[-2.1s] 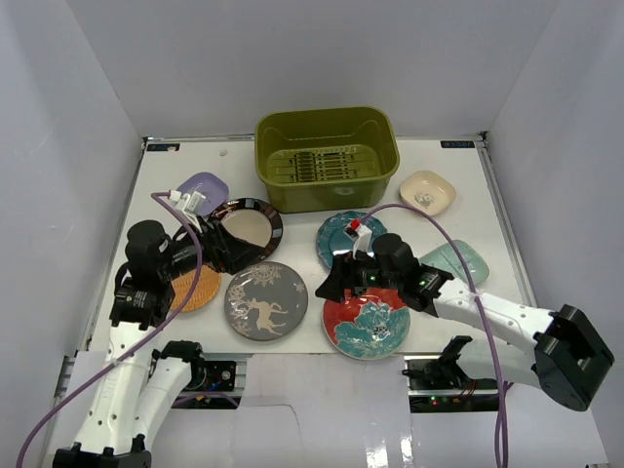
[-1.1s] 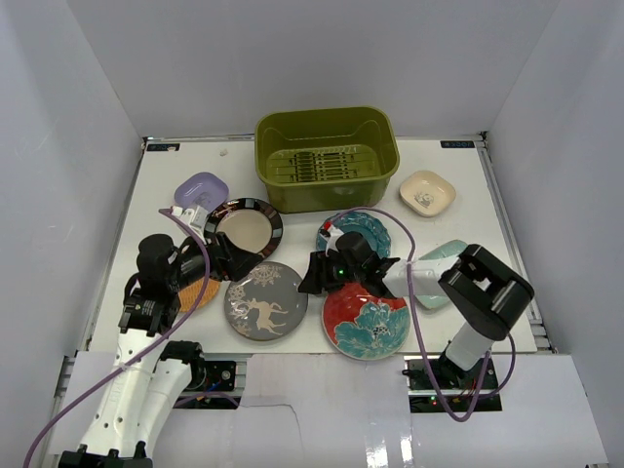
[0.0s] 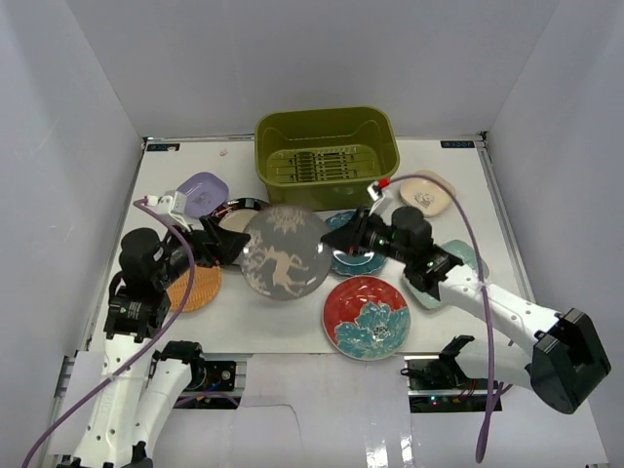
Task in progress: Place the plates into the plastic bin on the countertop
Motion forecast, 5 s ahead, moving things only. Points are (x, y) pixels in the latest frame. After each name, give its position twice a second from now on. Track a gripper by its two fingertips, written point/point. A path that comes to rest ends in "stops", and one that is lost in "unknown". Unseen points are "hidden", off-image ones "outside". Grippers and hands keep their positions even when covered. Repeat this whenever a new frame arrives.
grey reindeer plate: (287, 252) (305, 178) (316, 144) (318, 163) (315, 169) stops
red plate with teal flower: (366, 317) (366, 317) (366, 317) (366, 317) (366, 317) (363, 320) (337, 316) (328, 306) (327, 286) (317, 218) (319, 130)
robot's left gripper: (224, 234)/(249, 235) (243, 254)/(262, 251) (283, 283)/(299, 279) (301, 310)/(323, 307) (321, 310)/(336, 309) (327, 312)/(330, 312) (302, 307)/(304, 307) (294, 297)/(295, 297) (289, 287)/(292, 286) (234, 232)/(265, 229) (217, 248)/(252, 244)
robot's right gripper: (322, 236)/(322, 236) (353, 113)/(353, 113) (347, 145)/(347, 145) (341, 154)/(352, 156) (329, 141)/(354, 143) (337, 181)/(358, 180) (352, 267)/(369, 259) (354, 284)/(371, 277) (355, 281)/(355, 281) (345, 210)/(346, 210) (347, 128)/(348, 128)

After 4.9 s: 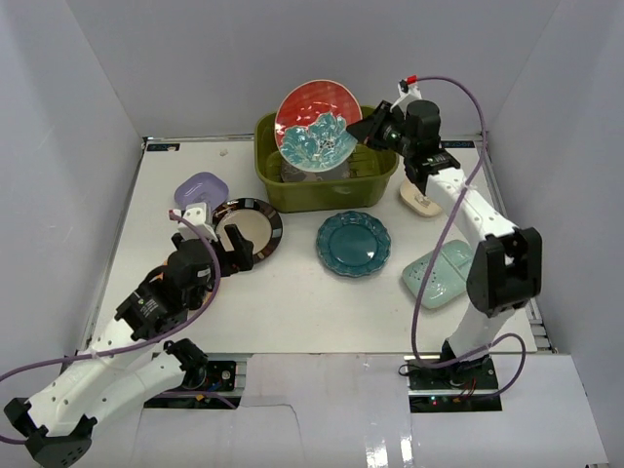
red plate with teal flower: (319, 126) (318, 146) (320, 162) stops
beige plate with dark striped rim: (243, 231) (243, 231) (243, 231) (243, 231) (243, 231) (243, 231) (260, 245) (276, 233) (314, 151) (322, 147) (321, 159)
robot's left gripper: (216, 247)/(250, 243) (220, 247)/(254, 245) (219, 247)/(252, 243) (215, 245)/(249, 241) (204, 243)/(237, 236) (205, 244)/(238, 237) (205, 242)/(239, 236) (194, 241)/(227, 233) (225, 243)/(254, 237) (278, 271)/(300, 264) (299, 271)/(320, 262)
robot's right gripper: (348, 128)/(349, 128) (343, 154)/(344, 155) (336, 157)/(355, 163) (329, 135)/(358, 138) (280, 236)/(298, 243) (267, 234)/(276, 243) (284, 248)/(284, 249) (311, 235)/(311, 235) (354, 116)/(354, 116) (348, 150)/(349, 151) (344, 149)/(353, 153)

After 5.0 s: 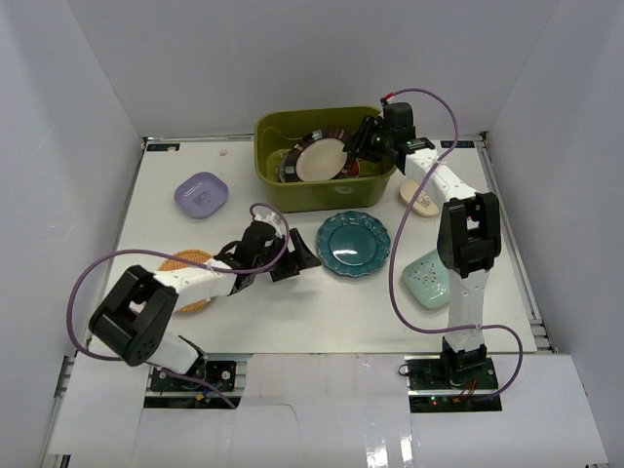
teal scalloped plate: (353, 244) (353, 244) (355, 243) (339, 259) (324, 275) (328, 269) (315, 206) (318, 139) (323, 148) (326, 159) (326, 162)
robot's left gripper: (299, 271)/(320, 262) (310, 263)/(328, 256) (324, 254)/(328, 252) (310, 264)/(312, 263) (293, 274)/(295, 273) (294, 271)/(296, 270) (259, 229)/(279, 225) (258, 261)/(282, 255) (276, 271)/(297, 265) (303, 283)/(326, 280) (342, 287)/(367, 287)
robot's right gripper: (344, 149)/(353, 153) (341, 149)/(365, 156) (345, 160)/(368, 164) (352, 237)/(372, 235) (354, 272)/(373, 273) (355, 268)/(357, 268) (346, 199)/(346, 199) (344, 115)/(345, 116) (346, 148)/(348, 149) (342, 156)/(359, 160) (345, 133)/(371, 137)

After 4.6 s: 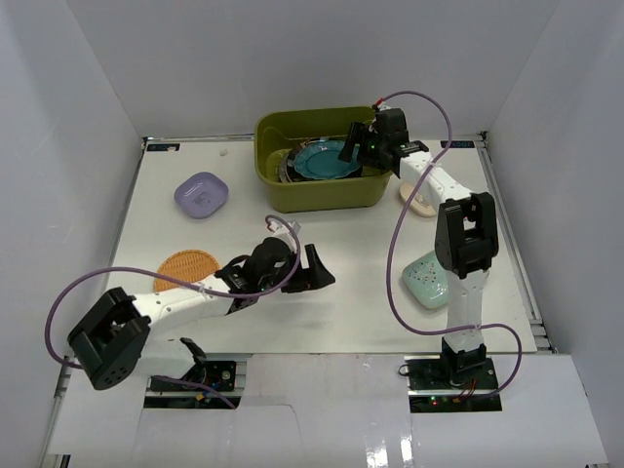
mint rectangular plate: (446, 274) (446, 274) (446, 274) (447, 274) (379, 273) (344, 266) (339, 202) (329, 138) (326, 148) (326, 158) (330, 161)
robot's left gripper: (311, 282)/(334, 279) (355, 289)/(380, 290) (400, 275)/(423, 279) (413, 274)/(413, 274) (328, 288)/(328, 288) (318, 277)/(318, 277) (298, 255)/(321, 254) (233, 248)/(264, 246) (221, 250)/(253, 248) (219, 251)/(252, 249) (196, 241)/(230, 234)
robot's right gripper: (340, 157)/(362, 161) (351, 130)/(380, 132) (376, 194)/(396, 193) (387, 208)/(407, 205) (380, 242)/(403, 241) (356, 280)/(370, 282) (350, 243)/(350, 243) (343, 140)/(344, 140) (341, 163)/(341, 163) (334, 155)/(347, 159) (327, 137)/(353, 141)

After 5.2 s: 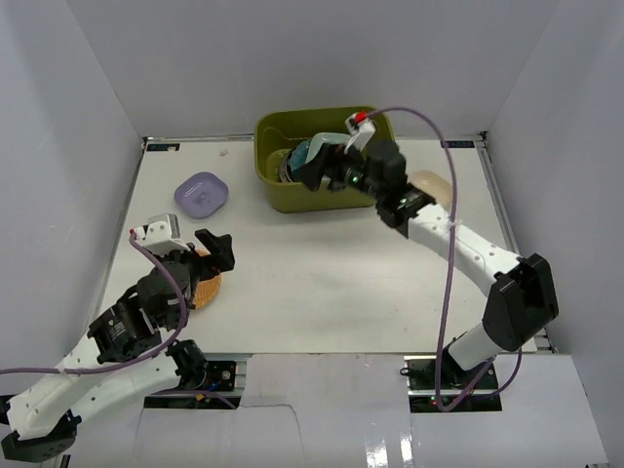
orange woven plate: (187, 280) (187, 280) (201, 286) (266, 188) (319, 133) (324, 152) (329, 154) stops
cream square dish: (427, 193) (427, 193) (427, 193) (427, 193) (427, 193) (427, 193) (427, 193) (426, 193) (436, 161) (371, 123) (335, 134)
purple square dish: (201, 195) (201, 195) (201, 195) (201, 195) (201, 195) (201, 195) (201, 195) (201, 195) (201, 195) (198, 187) (254, 140)
robot's left gripper: (193, 242)/(229, 234) (187, 247)/(221, 238) (186, 247)/(220, 238) (184, 247)/(218, 237) (212, 243)/(247, 233) (218, 225)/(247, 210) (183, 227)/(201, 203) (186, 230)/(202, 207) (189, 221)/(199, 209) (191, 214)/(191, 214) (217, 146)/(217, 146)
robot's right gripper: (294, 172)/(316, 170) (226, 280)/(241, 279) (212, 272)/(212, 272) (288, 187)/(288, 187) (347, 131)/(348, 132) (343, 139)/(360, 149) (449, 154)/(464, 170) (442, 191)/(457, 202) (452, 187)/(452, 187) (382, 90)/(382, 90) (355, 140)/(361, 141)

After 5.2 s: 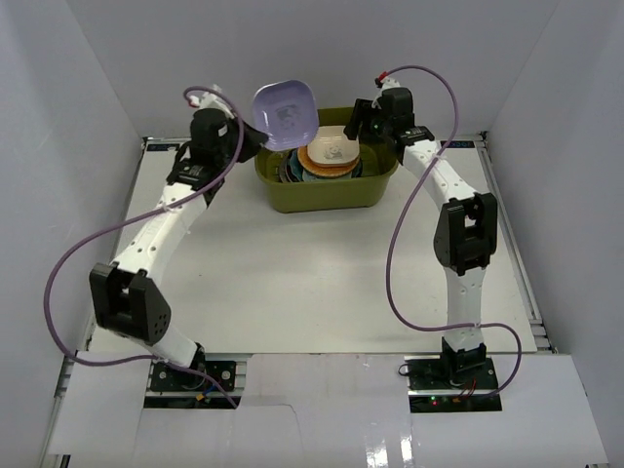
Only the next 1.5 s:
purple square dish: (286, 115) (324, 132) (327, 140) (328, 141)
robot's left gripper: (263, 136)/(263, 136) (319, 145)/(319, 145) (307, 145)/(332, 133) (267, 139)/(296, 139)
robot's right gripper: (346, 130)/(365, 132) (405, 129)/(419, 133) (400, 146)/(415, 150) (411, 152)/(439, 155)

